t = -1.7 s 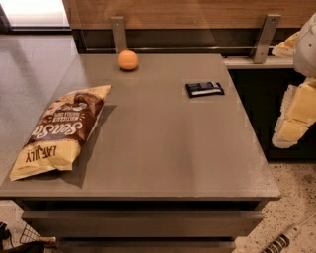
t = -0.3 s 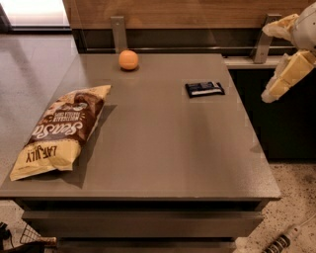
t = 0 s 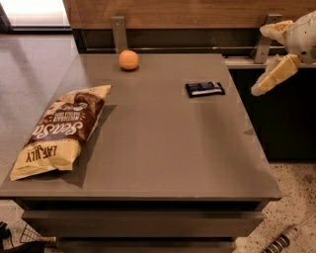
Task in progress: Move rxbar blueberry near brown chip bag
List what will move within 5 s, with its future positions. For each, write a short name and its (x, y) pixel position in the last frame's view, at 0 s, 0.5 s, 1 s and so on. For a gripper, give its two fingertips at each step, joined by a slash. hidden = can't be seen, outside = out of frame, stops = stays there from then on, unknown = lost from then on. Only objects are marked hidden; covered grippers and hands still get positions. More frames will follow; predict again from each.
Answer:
robot gripper: (254, 92)/(261, 30) (248, 90)/(263, 32) (238, 89)/(256, 37) (226, 92)/(243, 46) (215, 101)/(226, 63) (213, 103)/(221, 66) (210, 105)/(216, 69) (208, 105)/(210, 70) (207, 108)/(207, 73) (205, 101)/(206, 74) (203, 95)/(204, 76)

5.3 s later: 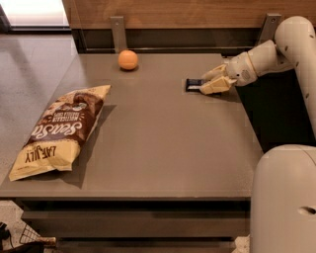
dark blue snack bar: (204, 87) (204, 87) (204, 87) (204, 87) (204, 87) (204, 87) (205, 80) (205, 74) (204, 68) (192, 75) (175, 98)
robot gripper: (202, 90)/(203, 77) (202, 90)/(203, 77) (202, 90)/(203, 77) (202, 90)/(203, 77) (202, 90)/(203, 77) (202, 90)/(203, 77) (203, 84)/(204, 72) (202, 78)/(203, 64) (201, 72)/(203, 56) (188, 80)/(190, 62) (170, 103)/(172, 85)

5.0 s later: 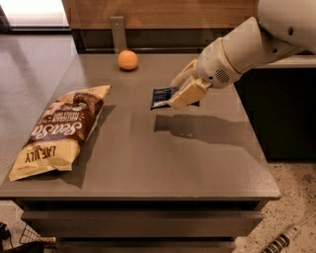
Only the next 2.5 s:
dark blue snack bar: (175, 98) (159, 121) (148, 130) (150, 133) (153, 136) (155, 137)
robot gripper: (170, 103)/(172, 85) (156, 128)/(155, 107) (145, 137)/(142, 117) (149, 144)/(144, 108) (152, 151)/(146, 100) (155, 155)/(147, 94)

